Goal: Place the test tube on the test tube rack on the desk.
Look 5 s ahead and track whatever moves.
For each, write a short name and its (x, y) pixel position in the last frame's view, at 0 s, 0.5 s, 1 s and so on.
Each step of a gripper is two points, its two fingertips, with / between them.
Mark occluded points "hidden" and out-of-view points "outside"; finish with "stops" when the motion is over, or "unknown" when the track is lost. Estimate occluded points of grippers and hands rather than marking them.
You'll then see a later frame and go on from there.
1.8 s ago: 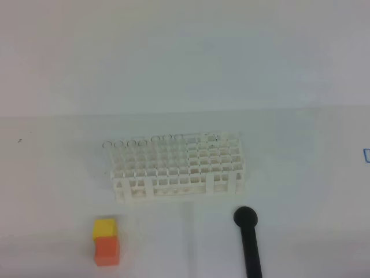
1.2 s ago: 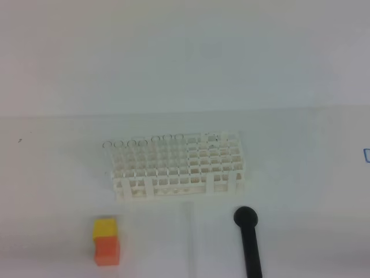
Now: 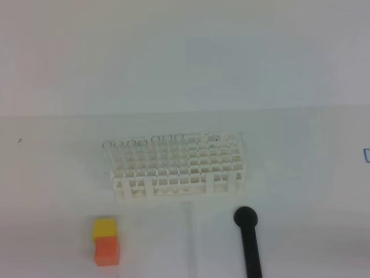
left gripper: outside outside outside (102, 144)/(106, 150) (133, 173)/(140, 179) (171, 210)/(183, 215) (167, 230)/(185, 241) (168, 239)/(194, 247) (176, 245)/(203, 248) (179, 251)/(202, 254) (185, 256)/(201, 258)

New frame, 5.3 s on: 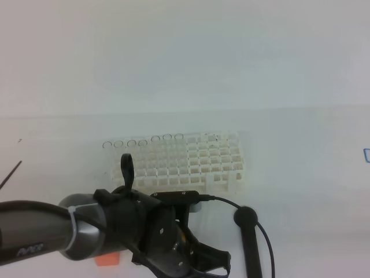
clear glass test tube: (198, 240) (199, 201) (185, 120) (161, 66) (154, 88) (148, 111) (142, 133) (153, 129) (154, 136) (151, 136) (147, 137)
left gripper: (188, 257)/(200, 259) (186, 227)/(198, 231) (165, 160)/(184, 167) (150, 130)/(166, 136) (147, 147)/(163, 154) (144, 163)/(159, 172) (141, 180)/(156, 191) (157, 171)/(172, 181) (157, 177)/(173, 187) (156, 175)/(171, 186) (146, 170)/(168, 183)
right gripper: outside outside outside outside outside outside (176, 118)/(186, 105) (132, 114)/(156, 86) (112, 96)/(134, 73) (114, 95)/(125, 82) (109, 100)/(119, 85)

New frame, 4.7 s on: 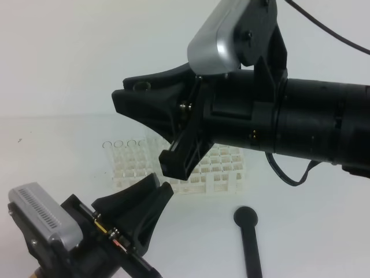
clear glass test tube: (150, 135) (145, 138) (175, 111) (176, 110) (176, 109) (178, 102) (181, 87) (182, 88) (180, 100) (186, 102) (204, 96)
left gripper: (154, 175)/(170, 185) (140, 167)/(167, 182) (90, 196)/(100, 206) outside outside outside outside outside outside outside outside
right gripper: (113, 95)/(124, 82) (106, 103)/(116, 87) (139, 74)/(151, 61) (140, 73)/(152, 60) (141, 71)/(153, 59) (145, 63)/(158, 52) (156, 44)/(170, 36) (159, 47)/(173, 39) (155, 60)/(168, 52) (159, 63)/(171, 54) (178, 61)/(190, 52)

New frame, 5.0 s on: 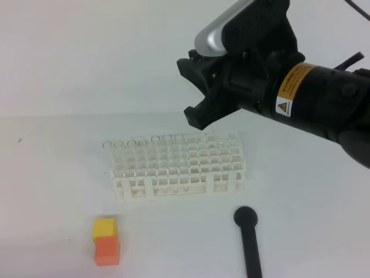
clear glass test tube: (204, 96) (199, 120) (197, 137) (207, 121) (210, 109) (187, 116) (190, 122) (190, 128) (188, 134) (191, 139) (191, 142)
right gripper: (178, 61)/(190, 52) (175, 87)/(186, 77) (174, 104)/(185, 94) (184, 86)/(196, 78) (186, 72)/(198, 65) (163, 81)/(174, 73) (172, 85)/(184, 79) (176, 91)/(188, 86) (174, 98)/(186, 93) (178, 103)/(190, 99) (179, 107)/(190, 103)

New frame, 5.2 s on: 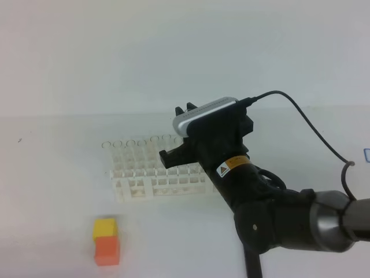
clear glass test tube: (190, 143) (190, 151) (192, 150) (192, 151) (194, 157) (194, 156) (195, 160) stops
right gripper: (177, 108)/(189, 104) (177, 120)/(188, 115) (179, 117)/(190, 113) (180, 119)/(191, 115) (182, 127)/(193, 123) (182, 125)/(193, 122) (183, 131)/(194, 128) (183, 131)/(194, 128) (183, 132)/(194, 129) (184, 137)/(197, 132) (184, 116)/(199, 111)

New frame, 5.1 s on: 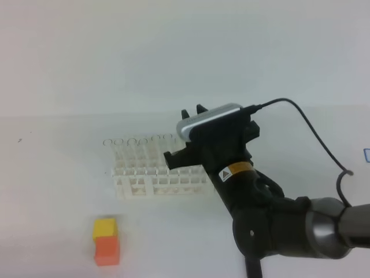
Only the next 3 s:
right gripper: (184, 111)/(199, 105) (243, 18)/(265, 18) (267, 0)/(296, 0) outside outside outside outside

